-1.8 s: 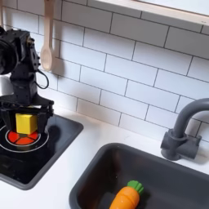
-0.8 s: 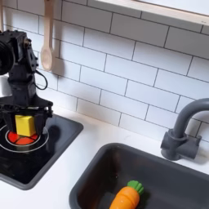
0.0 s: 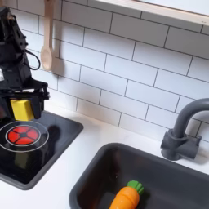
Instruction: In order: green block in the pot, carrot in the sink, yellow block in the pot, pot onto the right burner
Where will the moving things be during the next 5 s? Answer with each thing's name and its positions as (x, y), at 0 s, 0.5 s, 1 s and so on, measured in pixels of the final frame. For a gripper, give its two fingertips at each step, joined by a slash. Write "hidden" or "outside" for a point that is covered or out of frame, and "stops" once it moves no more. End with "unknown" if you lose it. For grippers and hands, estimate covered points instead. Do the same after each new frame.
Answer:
yellow block: (22, 110) (14, 95) (5, 80) (1, 79) hidden hidden hidden hidden hidden hidden hidden
gripper: (19, 109)/(39, 109) (11, 91)/(31, 91) outside/(16, 73) outside/(5, 81) outside/(3, 88) outside/(2, 90) outside/(4, 87) outside/(4, 86) outside/(11, 84) outside/(15, 78) outside/(16, 90)

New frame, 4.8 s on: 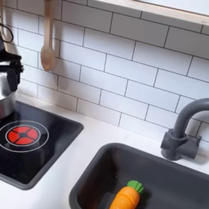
yellow block: hidden hidden hidden hidden hidden hidden (2, 120) (7, 123) (12, 125) (17, 128) (19, 129)
silver metal pot: (6, 99) (6, 99) (5, 99) (2, 104) (3, 107) (6, 112) (10, 116) (15, 119) (19, 122) (23, 123) (25, 124)
green block: hidden hidden hidden hidden hidden hidden (5, 111) (12, 114) (18, 116) (23, 118) (26, 119)
gripper: outside/(16, 83) outside/(20, 100) (2, 101)/(14, 102) (7, 103)/(8, 103) (9, 104)/(10, 104) (21, 111)/(22, 111) (32, 118)/(33, 118) (43, 121)/(43, 121) (49, 124)/(50, 124) (54, 127)/(55, 127) (52, 128)/(62, 129)

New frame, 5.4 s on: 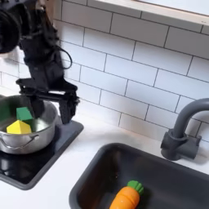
gripper: (44, 113)/(69, 116) (20, 87)/(49, 88) (6, 55)/(37, 55) (2, 43)/(34, 42) (0, 39)/(32, 39) outside/(17, 16) outside/(6, 3) outside outside outside outside

